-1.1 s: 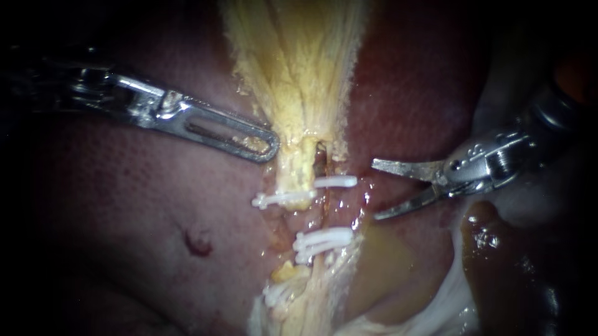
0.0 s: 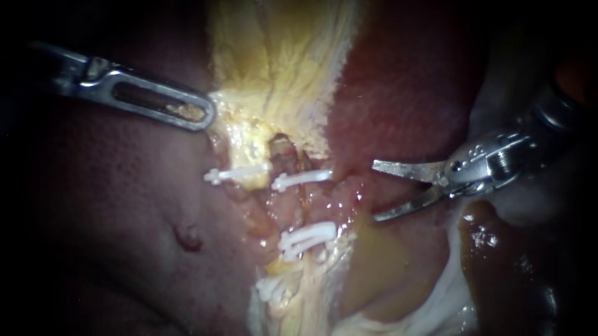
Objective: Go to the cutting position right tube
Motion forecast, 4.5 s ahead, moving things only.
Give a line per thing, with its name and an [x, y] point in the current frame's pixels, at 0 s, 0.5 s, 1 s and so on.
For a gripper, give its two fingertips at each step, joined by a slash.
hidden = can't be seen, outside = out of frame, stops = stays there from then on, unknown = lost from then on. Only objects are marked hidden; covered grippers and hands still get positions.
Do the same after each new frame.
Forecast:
thin tube with white clips: [305, 195] [300, 192] [300, 192] [300, 192] [300, 192] [295, 194] [291, 196] [290, 198] stops
right gripper: [373, 164]/[374, 218] [359, 161]/[359, 216] [334, 190]/[338, 237] [308, 193]/[314, 235] [283, 195]/[291, 232] [263, 200]/[274, 236] [244, 204]/[257, 240] [238, 208]/[253, 245] [232, 212]/[248, 249] [228, 214]/[246, 252]

